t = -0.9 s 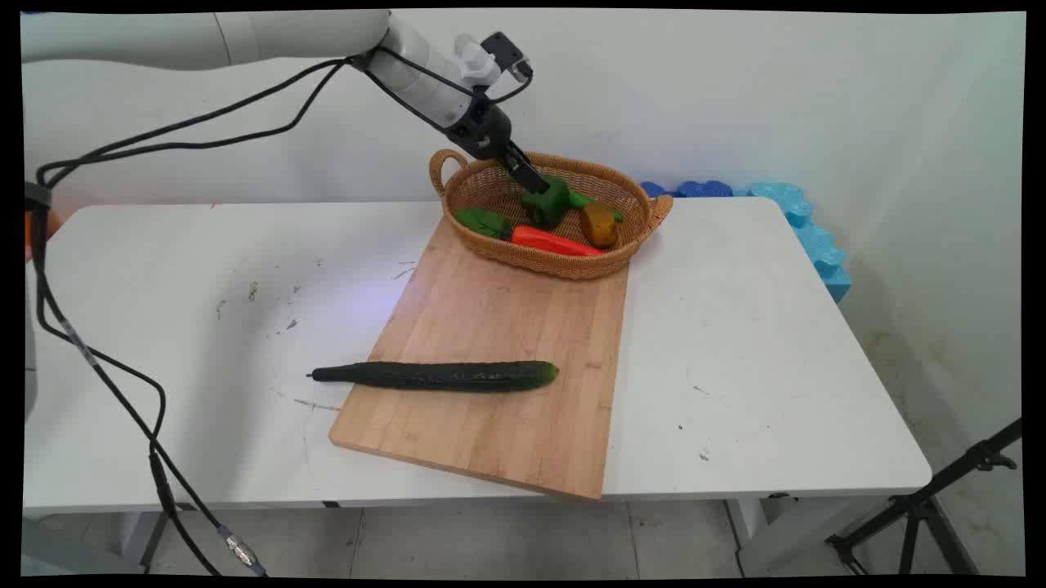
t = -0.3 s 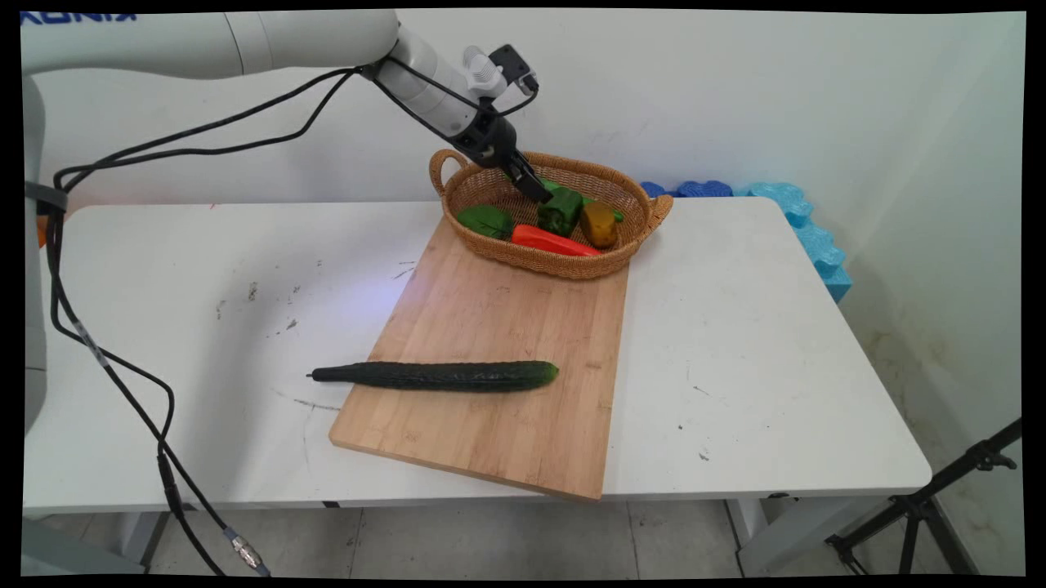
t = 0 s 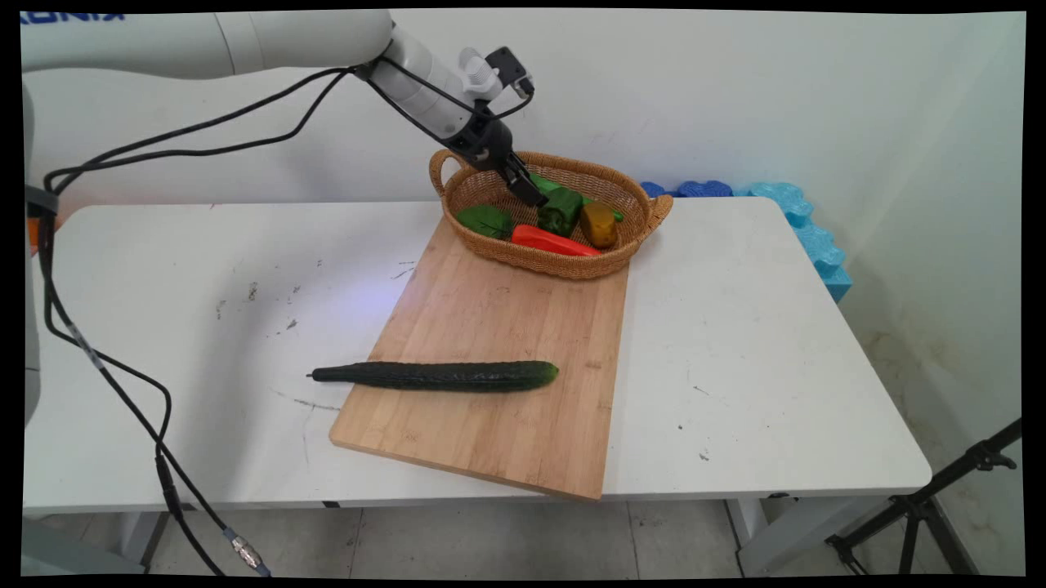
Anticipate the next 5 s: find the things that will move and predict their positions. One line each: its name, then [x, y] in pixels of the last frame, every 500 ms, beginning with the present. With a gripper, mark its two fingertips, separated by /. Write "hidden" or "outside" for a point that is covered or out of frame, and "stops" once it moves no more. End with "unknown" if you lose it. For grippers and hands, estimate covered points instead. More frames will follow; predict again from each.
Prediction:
long dark green cucumber: [436, 376] [436, 376] [436, 376] [436, 376] [436, 376] [436, 376] [436, 376] [436, 378] [438, 369] [449, 321] [466, 265]
black robot gripper: [538, 204]/[539, 188] [516, 212]/[519, 188] [487, 250]/[487, 214] [456, 319]/[452, 264] [451, 360]/[453, 301] [449, 384]/[456, 326] [452, 399]/[456, 345] [454, 394]/[459, 365] [454, 384]/[459, 356] [465, 335]/[469, 308] [483, 278]/[485, 252]

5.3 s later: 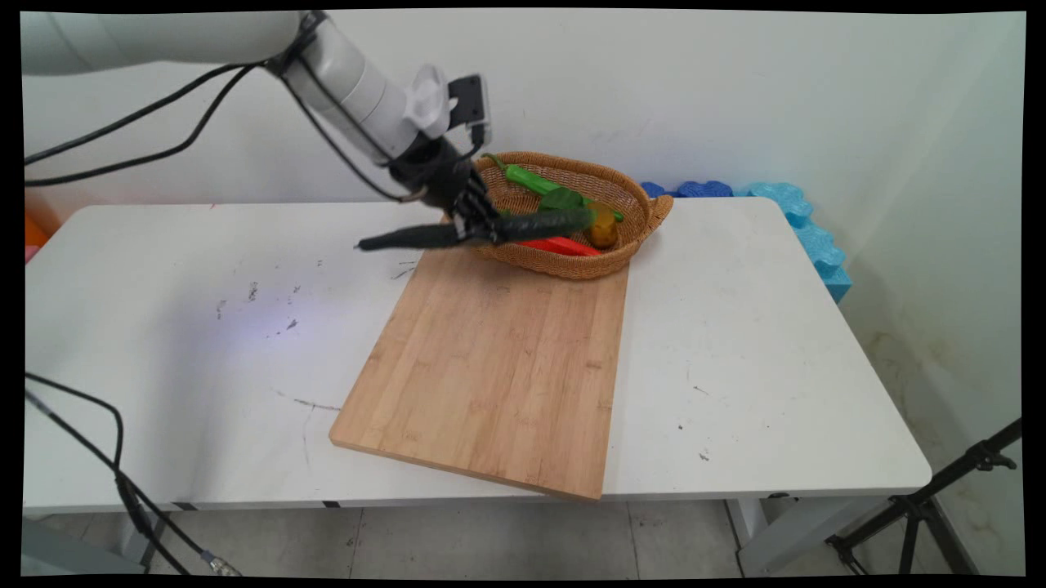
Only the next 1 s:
long dark green cucumber: [477, 232] [500, 205] [522, 179]
black robot gripper: [495, 243]/[497, 219] [514, 217]/[516, 194] [533, 190]/[535, 168]

